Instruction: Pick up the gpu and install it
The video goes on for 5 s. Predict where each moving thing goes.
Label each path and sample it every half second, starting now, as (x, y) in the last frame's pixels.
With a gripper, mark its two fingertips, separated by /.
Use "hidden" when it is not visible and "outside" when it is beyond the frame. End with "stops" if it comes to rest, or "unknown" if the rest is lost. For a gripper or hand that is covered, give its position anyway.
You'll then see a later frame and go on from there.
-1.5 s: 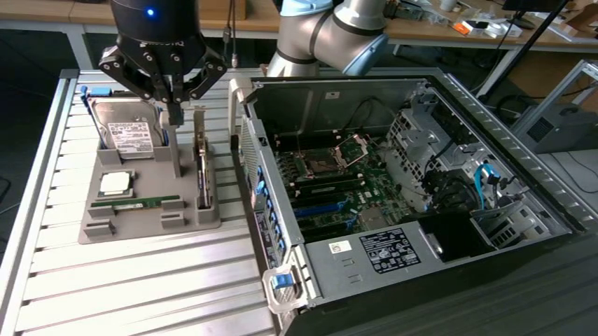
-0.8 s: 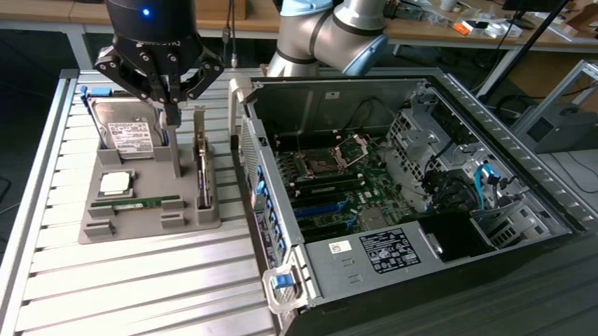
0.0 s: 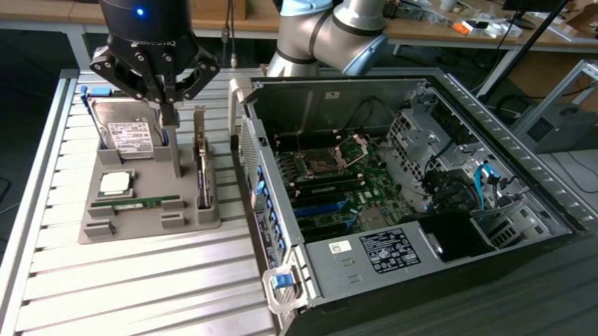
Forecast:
gripper: (171, 119)/(171, 119) (169, 119)/(168, 119) (167, 120)/(166, 120) (164, 120)/(163, 120) (161, 120)/(161, 120) (158, 120)/(158, 120) (155, 120)/(155, 120) (153, 120)/(153, 120) (151, 120)/(150, 120) (149, 121)/(148, 121) (146, 121)/(145, 121)

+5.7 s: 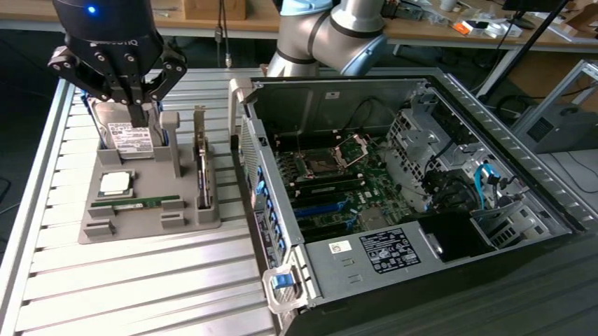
gripper: (142, 121)/(141, 121) (136, 121)/(135, 121) (131, 122)/(130, 122) (131, 122)/(130, 122) (136, 122)/(125, 122) (146, 121)/(114, 121) (150, 120)/(110, 121) (150, 121)/(110, 122) (151, 124)/(112, 125) stops

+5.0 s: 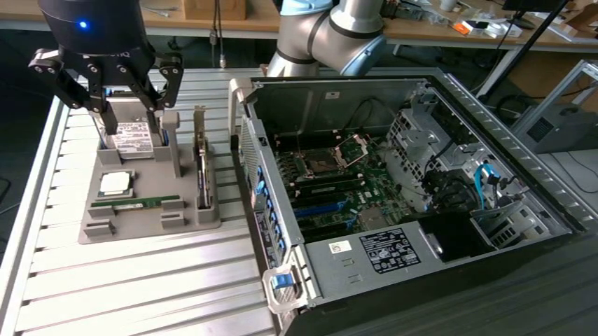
gripper: (153, 127)/(115, 128) (154, 129)/(115, 130) (154, 131)/(116, 132) (155, 132)/(117, 133) (155, 134)/(117, 135) (155, 135)/(118, 136) (156, 137)/(118, 138) (156, 138)/(119, 139) (156, 140)/(119, 141) stops

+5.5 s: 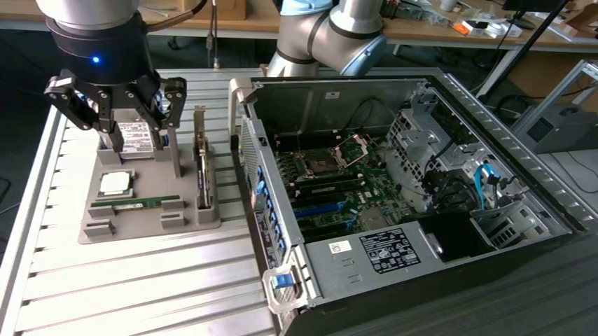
gripper: (157, 144)/(121, 146) (158, 146)/(121, 147) (158, 147)/(122, 148) (158, 148)/(122, 149) (159, 149)/(123, 151) (160, 150)/(125, 152) (162, 151)/(126, 152) (165, 152)/(129, 154) (167, 153)/(132, 155) stops

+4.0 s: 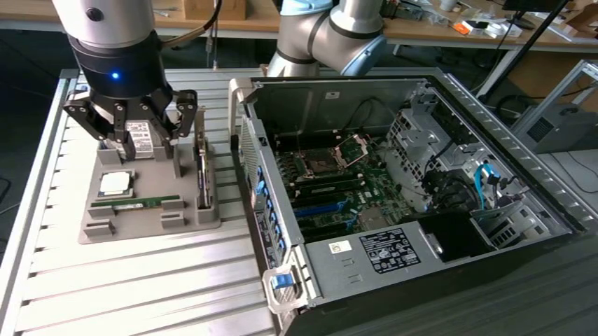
gripper: (167, 153)/(132, 155) (169, 154)/(135, 156) (171, 155)/(136, 157) (172, 156)/(138, 158) (173, 157)/(139, 159) (174, 158)/(140, 160) (175, 160)/(141, 162) (177, 161)/(143, 163) (178, 162)/(144, 164) (179, 163)/(145, 165) (183, 165)/(149, 167)

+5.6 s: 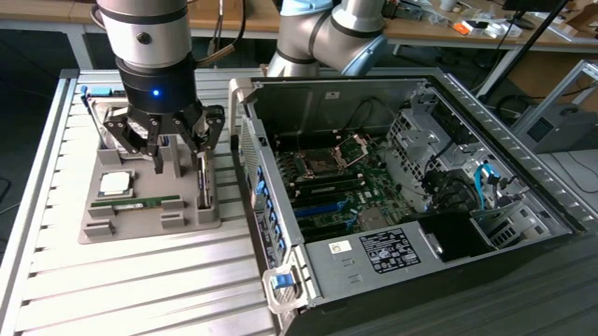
gripper: (191, 166)/(159, 168) (201, 164)/(169, 166) (206, 159)/(174, 161) (212, 160)/(182, 162) (216, 159)/(186, 161) stops

